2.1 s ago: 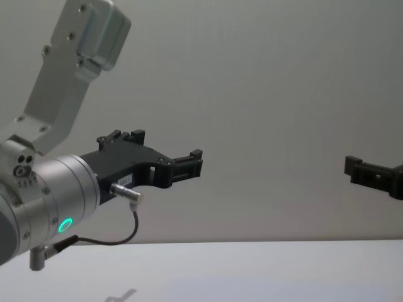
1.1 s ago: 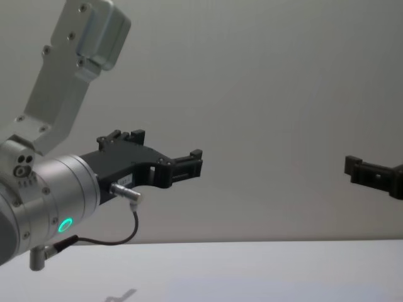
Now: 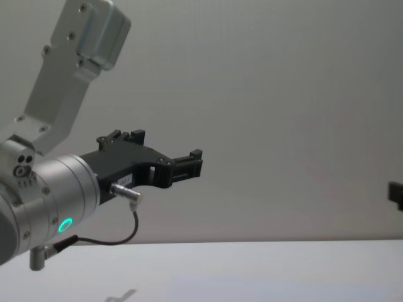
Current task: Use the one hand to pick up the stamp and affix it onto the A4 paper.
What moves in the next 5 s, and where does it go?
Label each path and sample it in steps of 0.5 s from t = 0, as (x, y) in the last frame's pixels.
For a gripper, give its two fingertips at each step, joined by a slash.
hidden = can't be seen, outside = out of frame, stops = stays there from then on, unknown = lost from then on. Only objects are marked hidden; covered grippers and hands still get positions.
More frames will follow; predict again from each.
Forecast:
wooden stamp: hidden hidden hidden hidden hidden hidden hidden hidden hidden (364, 267) (327, 266)
right gripper: (392, 191)/(402, 182) outside outside outside outside outside outside outside outside (355, 266)/(373, 259) (320, 267)/(339, 260)

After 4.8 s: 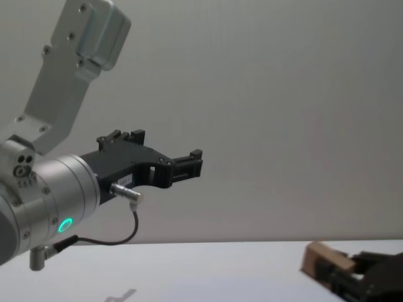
wooden stamp: (327, 266) hidden hidden hidden hidden hidden hidden hidden hidden hidden (339, 251)
right gripper: (320, 267)/(339, 260) outside outside outside outside outside outside outside outside outside (332, 251)/(351, 244)

